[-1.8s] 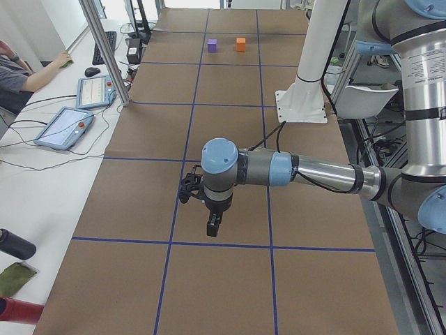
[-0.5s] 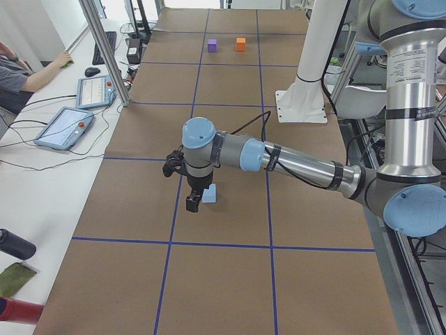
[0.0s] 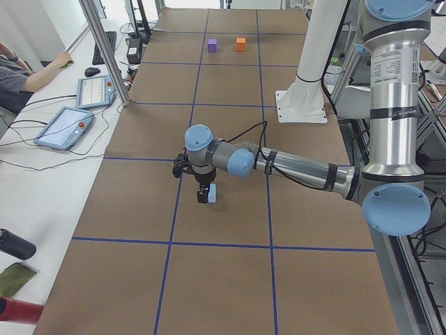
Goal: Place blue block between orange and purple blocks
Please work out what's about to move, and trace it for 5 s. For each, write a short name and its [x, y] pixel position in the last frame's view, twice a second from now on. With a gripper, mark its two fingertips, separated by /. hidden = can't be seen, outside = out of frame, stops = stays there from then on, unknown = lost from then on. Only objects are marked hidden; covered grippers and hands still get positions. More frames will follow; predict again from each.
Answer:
light blue block: [208, 193] [208, 193] [208, 193] [205, 176] [200, 155] [198, 133] [211, 107] [215, 101] [217, 101] stops
left gripper: [202, 203]/[204, 198] [206, 202]/[207, 196] [210, 202]/[209, 194] [206, 184]/[206, 177] [201, 163]/[201, 156] [199, 141]/[198, 135] [213, 113]/[212, 109] [216, 106]/[215, 102] [211, 105]/[211, 100] [207, 103]/[207, 99] [194, 133]/[192, 129]
right gripper: outside outside outside outside outside outside outside outside outside [226, 13]/[226, 10] [223, 24]/[223, 21]

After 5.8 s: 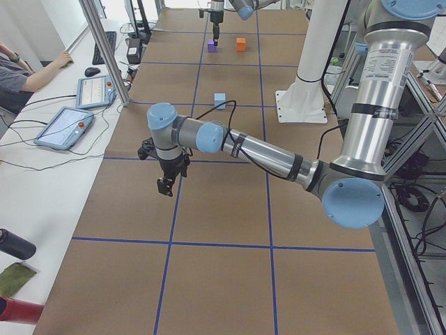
light blue block: [220, 101] [220, 101] [220, 101] [220, 101] [218, 93] [216, 76] [213, 60] [220, 40] [224, 38] [227, 44] [227, 45]
left gripper: [169, 196]/[162, 192] [178, 217]/[172, 213] [182, 230]/[178, 226] [182, 228]/[178, 224] [184, 227]/[182, 223] [189, 227]/[189, 222] [194, 226]/[196, 221] [196, 223]/[198, 218] stops
right gripper: [216, 46]/[216, 43] [218, 74]/[218, 70] [219, 94]/[220, 90] [220, 101]/[220, 97] [219, 97]/[219, 93] [216, 81]/[216, 76] [214, 64]/[214, 60] [220, 45]/[220, 41] [224, 42]/[224, 38] [226, 47]/[227, 43] [228, 46]/[228, 43]

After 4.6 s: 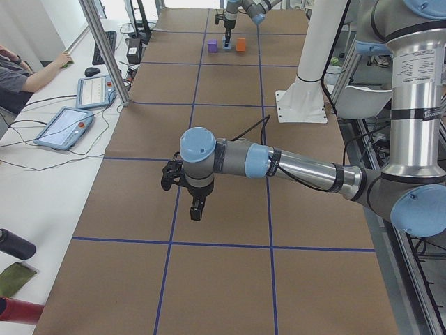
right gripper: [226, 47]/[227, 44] [228, 46]/[228, 42] [229, 44]/[230, 41] [231, 28]/[231, 25] [232, 9]/[232, 7] outside outside outside outside outside outside

